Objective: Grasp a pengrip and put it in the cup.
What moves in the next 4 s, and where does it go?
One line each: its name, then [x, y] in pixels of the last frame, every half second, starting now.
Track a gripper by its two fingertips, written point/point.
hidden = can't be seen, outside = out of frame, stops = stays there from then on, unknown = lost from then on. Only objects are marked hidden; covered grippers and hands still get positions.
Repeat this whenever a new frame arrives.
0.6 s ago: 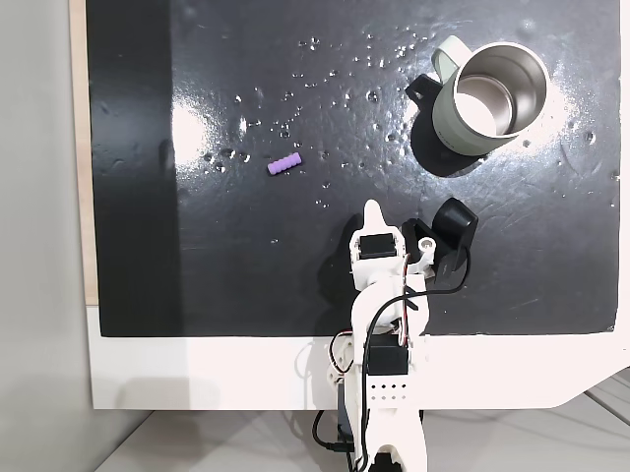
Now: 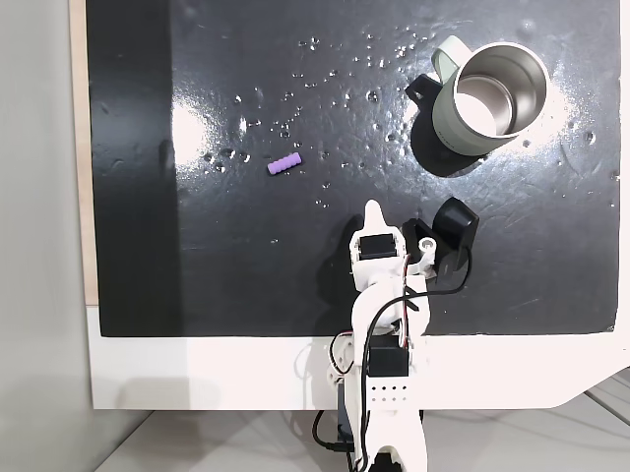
purple pen grip: [285, 163] [285, 163] [285, 163] [285, 163] hidden hidden hidden hidden [464, 143]
gripper: [382, 201]/[382, 201] [346, 183]/[346, 182] [310, 165]/[304, 146] [303, 167]/[297, 145] [295, 170]/[290, 148] [292, 164]/[291, 158] [297, 162]/[297, 160] [375, 151]/[375, 150] [493, 127]/[494, 126]

